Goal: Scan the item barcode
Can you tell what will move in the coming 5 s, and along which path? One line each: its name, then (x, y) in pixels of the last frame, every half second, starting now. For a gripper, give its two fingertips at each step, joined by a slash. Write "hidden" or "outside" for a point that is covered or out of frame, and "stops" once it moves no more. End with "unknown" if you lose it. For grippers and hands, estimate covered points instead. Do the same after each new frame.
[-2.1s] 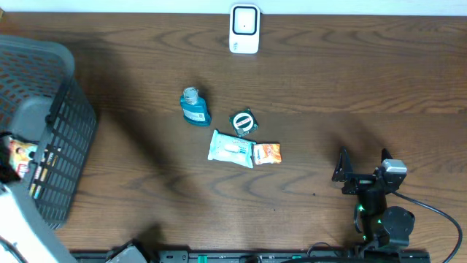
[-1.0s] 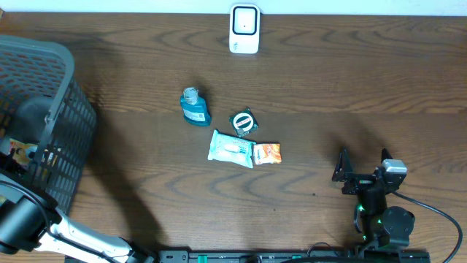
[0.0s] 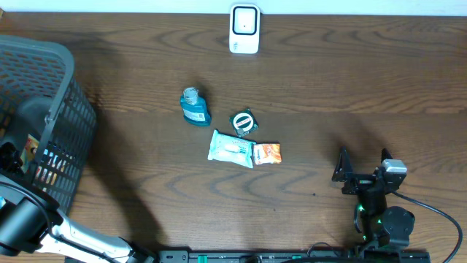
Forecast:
yellow snack bag: (23, 172) (20, 167) (13, 129) (22, 41) (220, 39) (298, 91) (294, 114) (277, 123) (271, 126) (274, 126) (269, 126)
small orange packet: (267, 153) (267, 153) (267, 153) (267, 153) (267, 153) (267, 153) (264, 155) (258, 159) (252, 164) stops
light teal wipes pack: (231, 149) (231, 149) (231, 149) (231, 149) (231, 149) (231, 149) (229, 149) (223, 150) (220, 151) stops
robot's left gripper: (36, 195)/(21, 169) (34, 188)/(33, 186) outside outside (215, 23)/(218, 22) (291, 93)/(295, 94) (294, 119)/(298, 120) (269, 122)/(272, 121) (255, 127)/(281, 129) (278, 104)/(280, 104) (277, 117)/(278, 118)

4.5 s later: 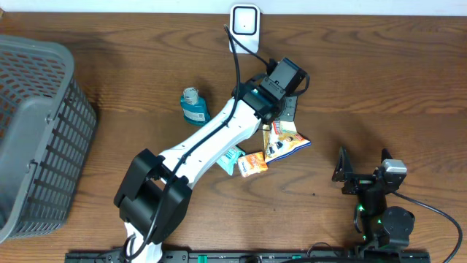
yellow snack bag: (274, 126) (269, 126) (264, 128) (258, 131) (260, 131) (270, 130) stops
small orange packet: (252, 164) (251, 166) (247, 169) (239, 174) stops
robot's left gripper: (278, 104)/(280, 104) (277, 117)/(278, 118) (270, 127)/(288, 130) (269, 94)/(272, 94) (245, 109)/(246, 109) (247, 124)/(248, 125) (249, 116)/(253, 117) (259, 112)/(264, 112) (263, 124)/(265, 124) (247, 131)/(278, 127) (237, 118)/(269, 117)

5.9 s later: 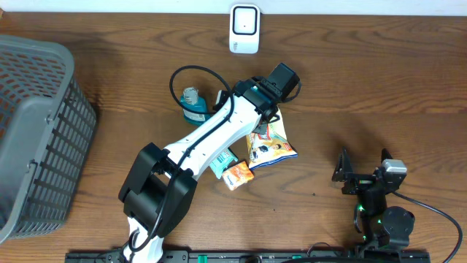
robot's left gripper: (251, 117)/(253, 108) (258, 135)/(259, 127) (259, 147)/(264, 116) (268, 124)/(284, 95) (260, 4)/(309, 5) outside/(199, 1) outside/(80, 68) outside outside outside outside
robot's right gripper: (343, 147)/(381, 149) (343, 147)/(381, 149) (343, 147)/(381, 149) (343, 147)/(381, 149) (343, 147)/(381, 149) (343, 147)/(381, 149) (343, 147)/(381, 149) (337, 147)/(364, 149) (319, 158)/(328, 156) (302, 174)/(314, 168) (290, 161)/(319, 161)

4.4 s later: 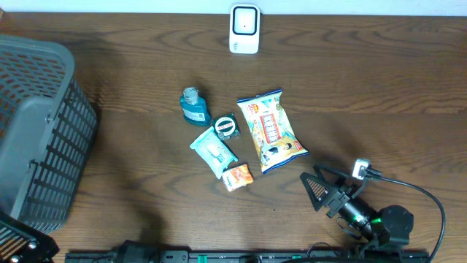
small orange packet: (237, 178) (237, 178) (237, 178) (237, 178) (238, 179) (242, 183) (247, 185) (258, 209) (257, 206) (257, 203) (256, 190)
robot's left gripper: outside outside outside outside outside outside (20, 181)/(66, 173) (88, 169)/(127, 160) (121, 159)/(155, 152) (131, 152)/(162, 146) (131, 153)/(163, 147)
robot's right gripper: (303, 174)/(315, 166) (299, 163)/(325, 165) (245, 166)/(270, 159) (233, 171)/(253, 167) (240, 181)/(248, 180) (249, 184)/(249, 184) (255, 189)/(255, 189) (267, 213)/(267, 213) (267, 213)/(267, 213) (265, 209)/(265, 209) (263, 203)/(263, 203)

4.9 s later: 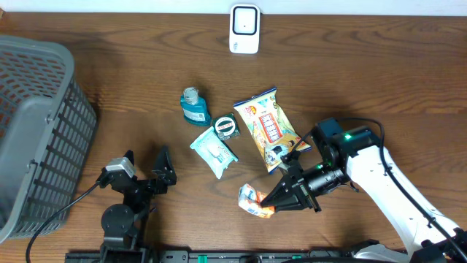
small orange packet: (256, 202) (255, 145) (277, 80) (266, 58) (255, 36) (244, 13) hidden hidden hidden hidden hidden
robot's right gripper: (265, 206)/(265, 206) (263, 149)/(263, 149) (283, 86)/(283, 86) (269, 57)/(269, 57) (248, 17)/(248, 17) (252, 18)/(252, 18) (342, 13)/(342, 13) (466, 94)/(466, 94) outside (464, 81)/outside (319, 67)/(347, 82)

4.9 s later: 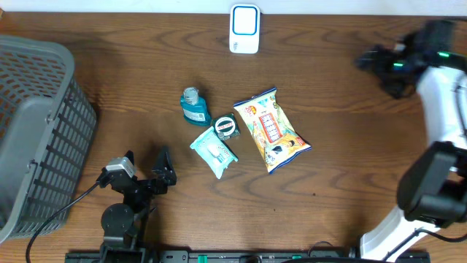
yellow snack bag: (271, 129) (271, 129) (271, 129) (275, 129) (270, 139) (258, 156) (243, 164) (228, 168) (234, 172) (254, 180) (267, 163)
robot's right gripper: (347, 62)/(372, 82) (259, 105)/(290, 96) (249, 134)/(276, 118) (253, 134)/(276, 120) (270, 132)/(272, 131) (252, 159)/(252, 159) (243, 171)/(243, 171) (229, 172)/(229, 172) (227, 168)/(227, 168) (264, 177)/(264, 177) (264, 185)/(264, 185)

